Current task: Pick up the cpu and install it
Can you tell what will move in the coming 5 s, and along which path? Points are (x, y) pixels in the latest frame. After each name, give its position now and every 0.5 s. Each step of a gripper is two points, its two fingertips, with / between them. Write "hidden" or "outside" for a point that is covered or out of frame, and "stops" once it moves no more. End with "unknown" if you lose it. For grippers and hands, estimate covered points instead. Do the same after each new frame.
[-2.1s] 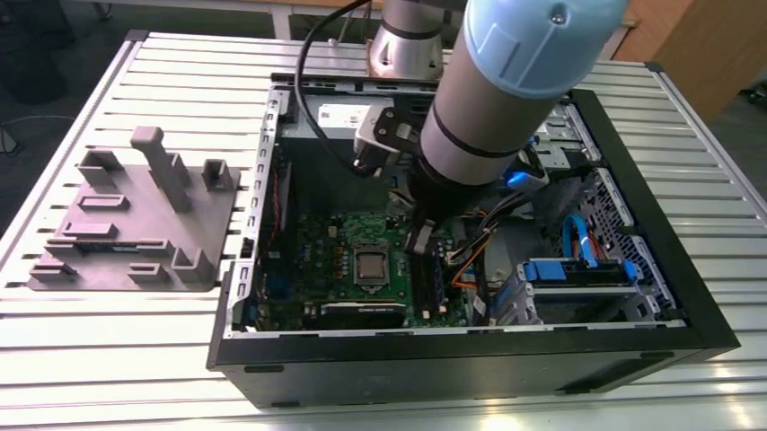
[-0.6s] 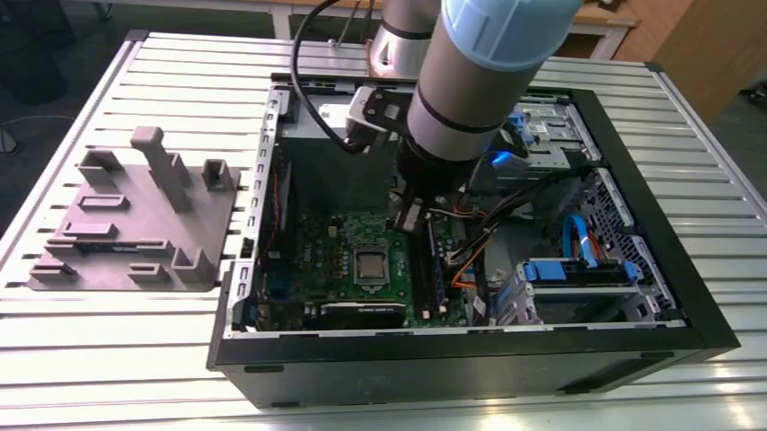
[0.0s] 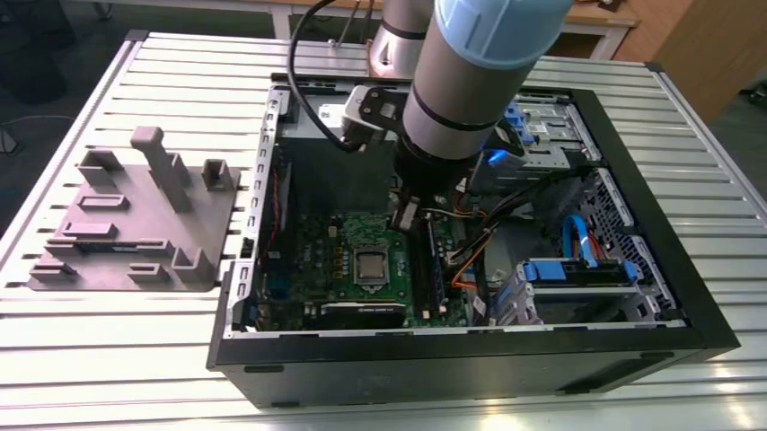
gripper: (407, 219)/(407, 219) (415, 219)/(415, 219) (413, 215)/(413, 215) (405, 215)/(405, 215) (405, 219)/(405, 219) (404, 224)/(404, 224) (403, 228)/(403, 228) (403, 228)/(403, 229) stops

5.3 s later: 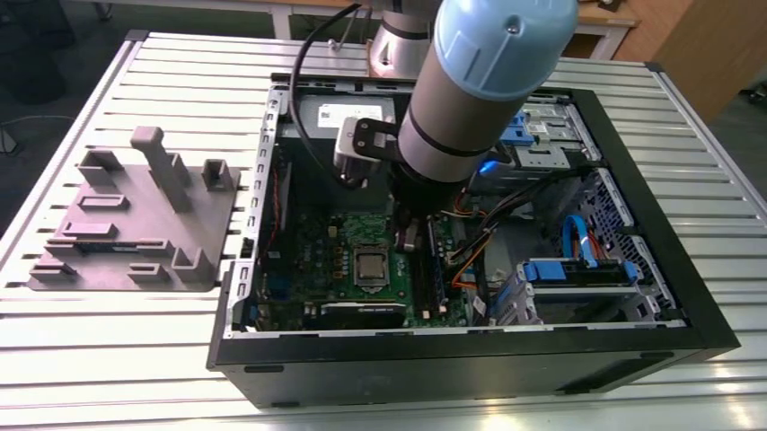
gripper: (399, 235)/(399, 235) (398, 239)/(398, 239) (398, 247)/(398, 247) (398, 250)/(398, 250) (397, 253)/(397, 253) (398, 255)/(398, 256) (398, 260)/(398, 260) (398, 265)/(398, 265) (397, 267)/(397, 267) stops

